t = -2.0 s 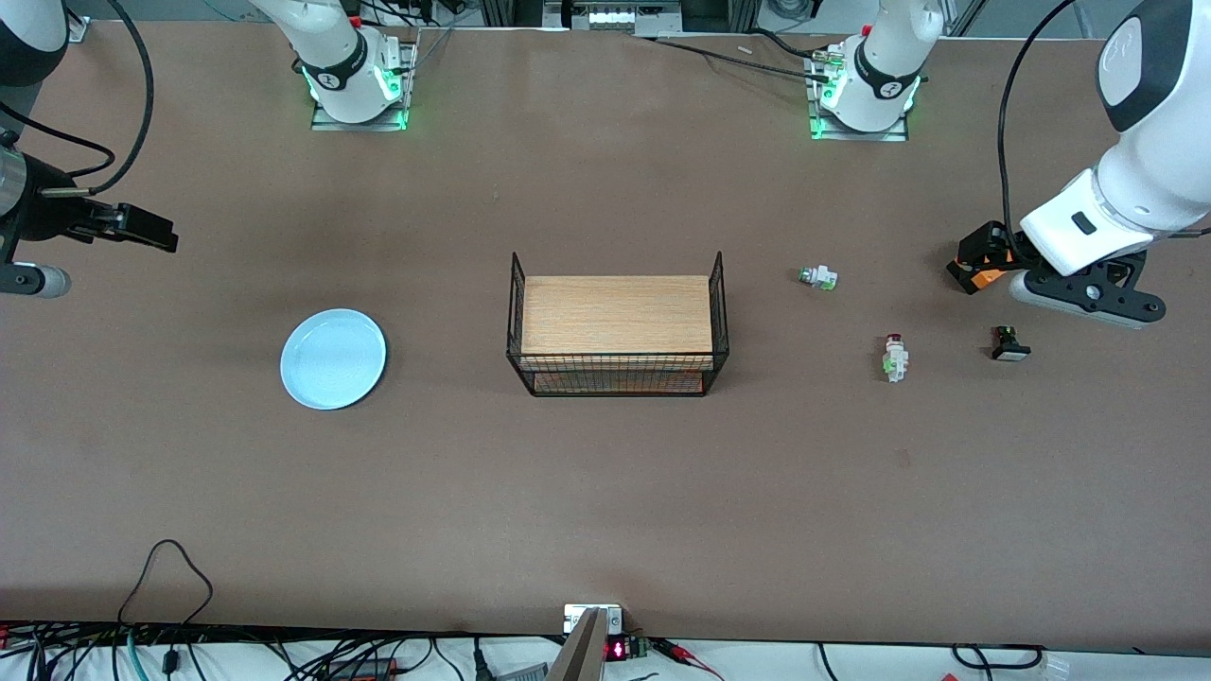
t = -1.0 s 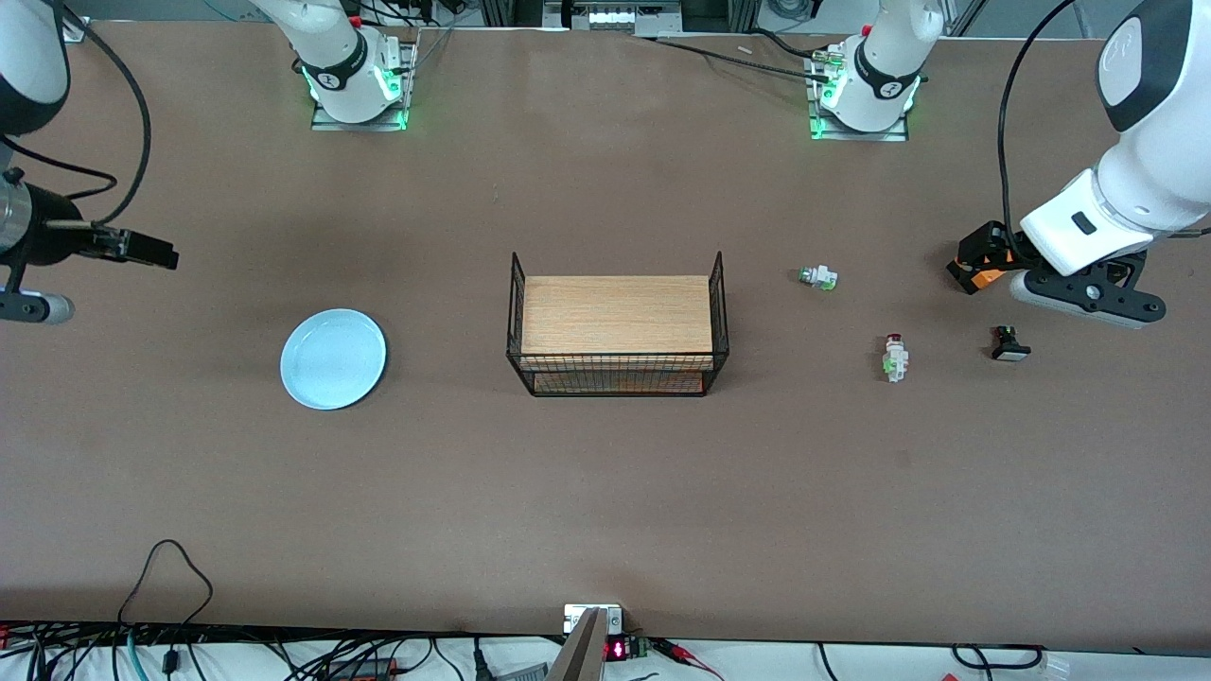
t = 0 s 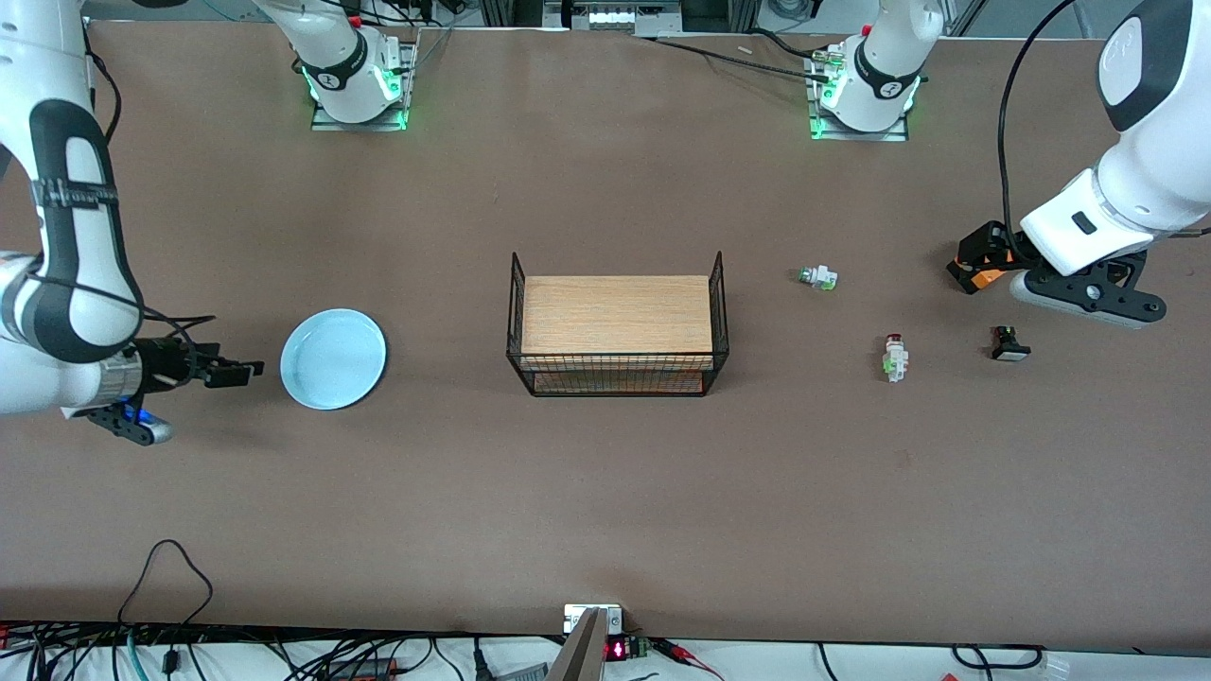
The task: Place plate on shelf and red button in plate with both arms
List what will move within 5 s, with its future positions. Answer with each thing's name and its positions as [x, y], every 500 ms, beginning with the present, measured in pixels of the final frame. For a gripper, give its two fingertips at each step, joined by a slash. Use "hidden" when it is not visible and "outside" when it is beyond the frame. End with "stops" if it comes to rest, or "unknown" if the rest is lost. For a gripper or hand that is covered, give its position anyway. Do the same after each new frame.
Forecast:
left gripper: [255, 378]/[265, 365] [285, 390]/[295, 378] [304, 399]/[313, 387] [305, 400]/[314, 388] [303, 397]/[312, 385] [297, 386]/[306, 375] [291, 384]/[301, 376] [297, 389]/[305, 382] [302, 393]/[308, 387] stops

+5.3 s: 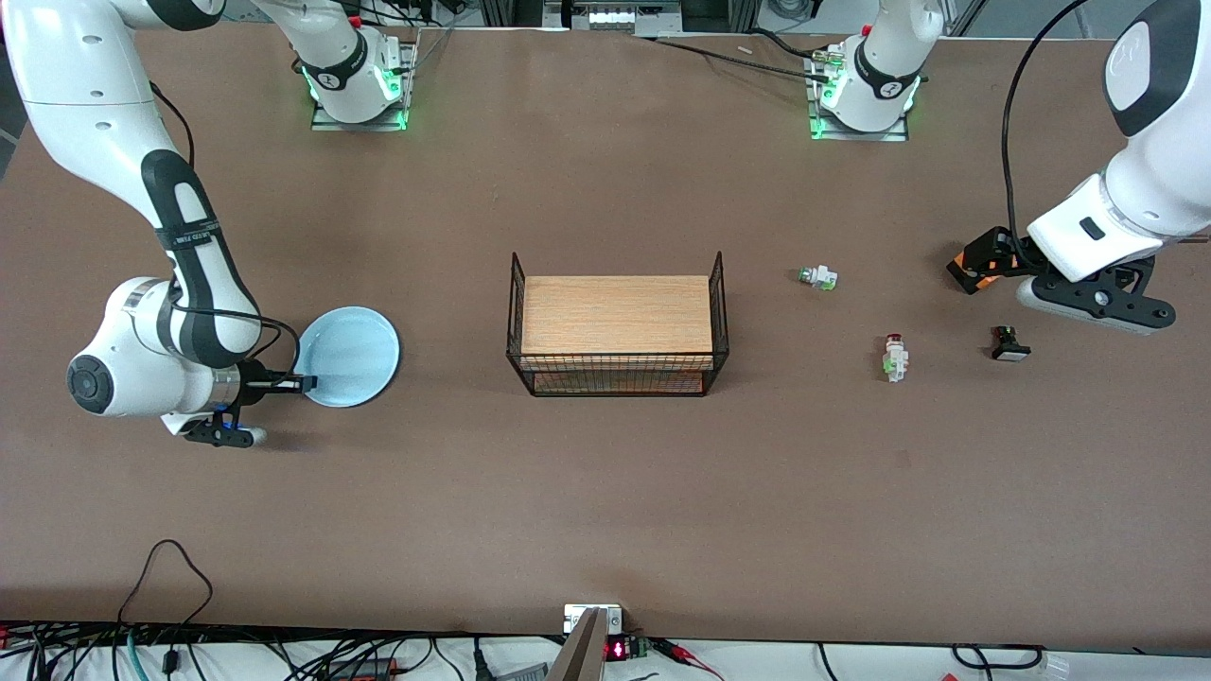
light blue plate: [346, 356] [348, 382] [339, 376] [321, 359] [318, 340] [354, 319] [394, 285] [451, 253] [507, 263] [563, 282] [618, 301]
left gripper: [312, 386]/[318, 380] [304, 386]/[308, 380] [289, 375]/[292, 368] [266, 359]/[270, 350] [261, 339]/[264, 329] [302, 316]/[305, 306] [336, 277]/[340, 266] [395, 238]/[402, 226] [461, 245]/[469, 234] [527, 261]/[535, 251] [593, 278]/[602, 269]

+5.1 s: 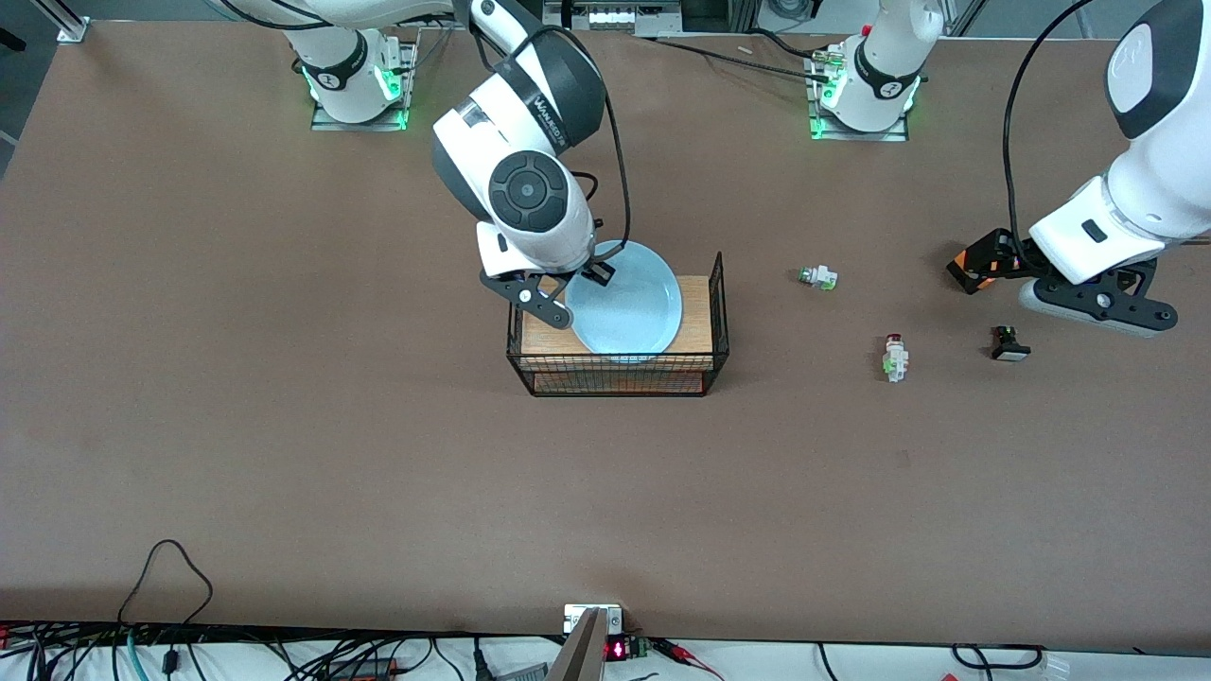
red push button: [895, 358] [895, 358] [895, 358] [895, 358] [895, 358] [895, 358] [895, 358] [895, 358] [896, 359] [901, 356] [859, 311]
left gripper: [600, 280]/[609, 270] [604, 286]/[613, 276] [608, 291]/[617, 282] [607, 298]/[617, 290] [611, 302]/[620, 292] [553, 289]/[562, 278] [414, 265]/[421, 252] [296, 261]/[300, 246] [229, 286]/[233, 269] [220, 290]/[225, 267] [235, 268]/[239, 239]
right gripper: [967, 252]/[963, 280] [966, 259]/[964, 287] [965, 266]/[965, 294] [963, 268]/[963, 295] [955, 282]/[954, 307] [934, 308]/[932, 329] [904, 326]/[903, 346] [883, 338]/[881, 358] [880, 341]/[879, 363] [886, 341]/[886, 363] [839, 298]/[839, 320]

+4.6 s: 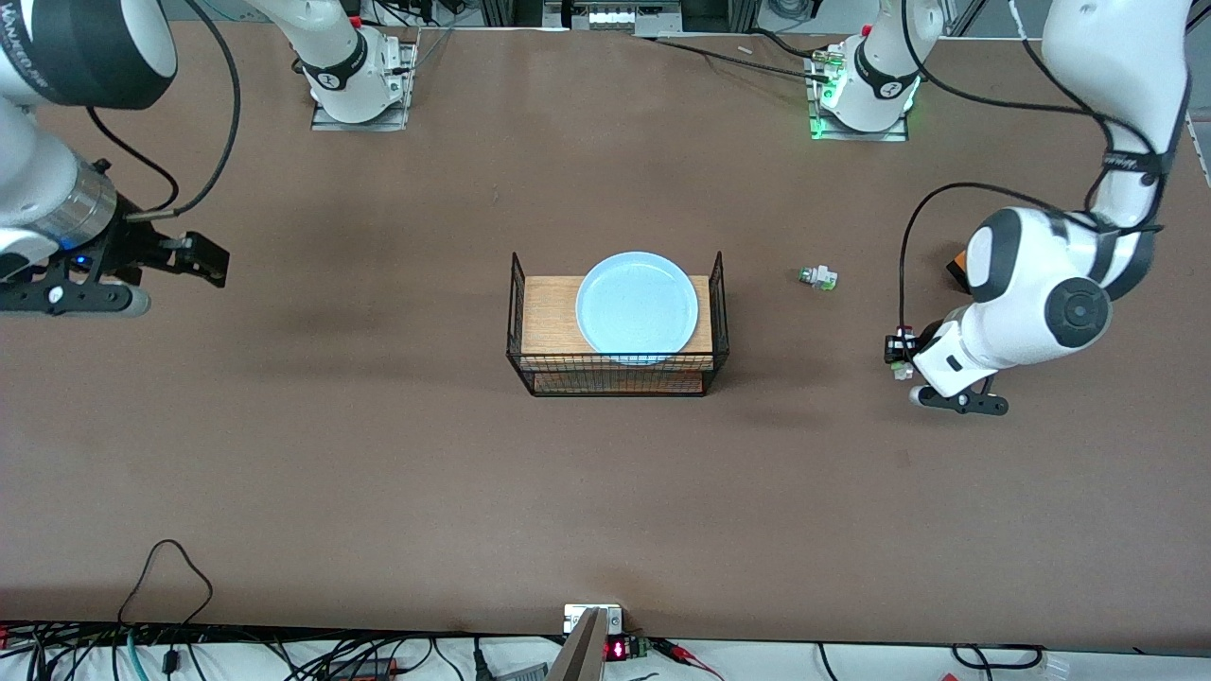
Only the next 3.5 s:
red push button: [903, 354] [845, 298] [698, 250] [664, 262] [636, 277] [613, 289] stops
left gripper: [223, 284]/[229, 259] [238, 263]/[242, 233] [201, 276]/[201, 249] [195, 272]/[194, 247] stops
right gripper: [887, 340]/[887, 361] [825, 285]/[825, 308] [676, 239]/[678, 260] [649, 255]/[650, 276] [628, 275]/[629, 296] [633, 286]/[632, 307] [764, 250]/[762, 275] [885, 229]/[883, 259]

